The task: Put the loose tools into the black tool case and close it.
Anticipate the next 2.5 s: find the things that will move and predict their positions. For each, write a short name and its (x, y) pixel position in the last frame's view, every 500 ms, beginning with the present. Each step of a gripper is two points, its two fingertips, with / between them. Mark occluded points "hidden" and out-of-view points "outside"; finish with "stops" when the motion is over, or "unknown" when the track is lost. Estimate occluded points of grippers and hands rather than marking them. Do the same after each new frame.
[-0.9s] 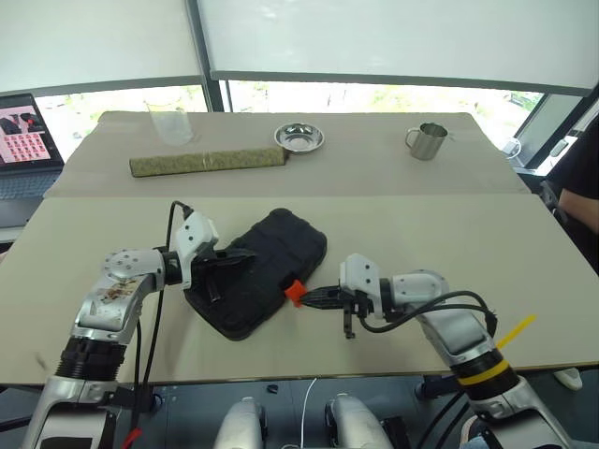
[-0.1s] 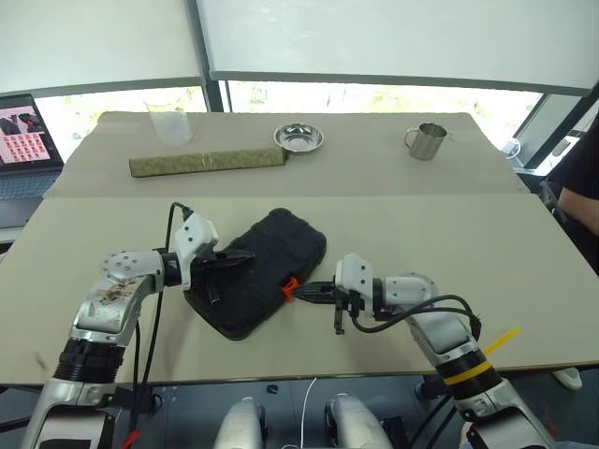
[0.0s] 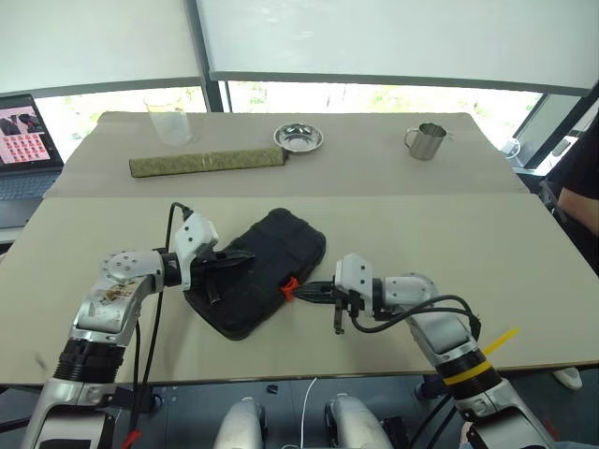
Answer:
black tool case with orange latch: (256, 273) (252, 274) (249, 275) (243, 277) stops
left gripper: (255, 256)/(254, 254) (255, 259)/(253, 256) (255, 261)/(253, 259) (254, 265)/(252, 262) (245, 266)/(240, 261) (183, 280)/(156, 255)
right gripper: (292, 294)/(292, 291) (291, 294)/(291, 291) (289, 295)/(289, 291) (285, 295)/(285, 292) (285, 299)/(287, 293) (351, 284)/(358, 259)

